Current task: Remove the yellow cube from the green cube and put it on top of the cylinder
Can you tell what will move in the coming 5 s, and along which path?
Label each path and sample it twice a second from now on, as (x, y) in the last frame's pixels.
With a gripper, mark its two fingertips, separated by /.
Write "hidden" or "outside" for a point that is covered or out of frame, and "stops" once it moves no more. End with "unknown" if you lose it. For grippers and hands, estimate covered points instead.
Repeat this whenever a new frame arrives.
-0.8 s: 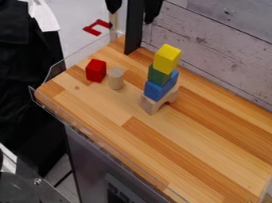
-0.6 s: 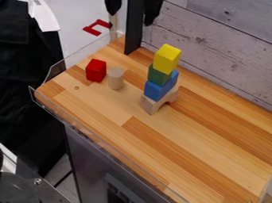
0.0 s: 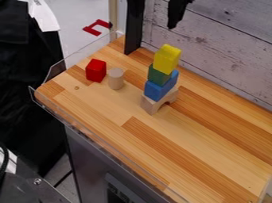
yellow cube: (167, 59) (167, 59) (167, 59) (167, 60) (168, 60) (166, 60) (159, 43) (139, 32) (117, 41) (115, 48) (113, 56)
black gripper: (136, 17)/(170, 29) (141, 26)/(175, 39) (141, 30)/(175, 43) (153, 47)/(186, 61) (152, 53)/(185, 67) (150, 57)/(178, 69) (144, 45)/(167, 53) (125, 35)/(149, 42) (103, 44)/(126, 50) (102, 52)/(124, 56) (100, 59)/(122, 63)

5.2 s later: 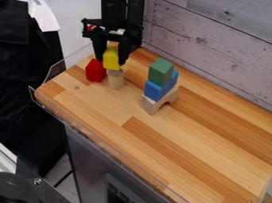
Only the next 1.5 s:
yellow cube: (113, 58) (113, 65) stops
black gripper: (99, 61)/(122, 65) (100, 69)/(122, 72) (96, 57)/(123, 61) (89, 26)/(122, 31)

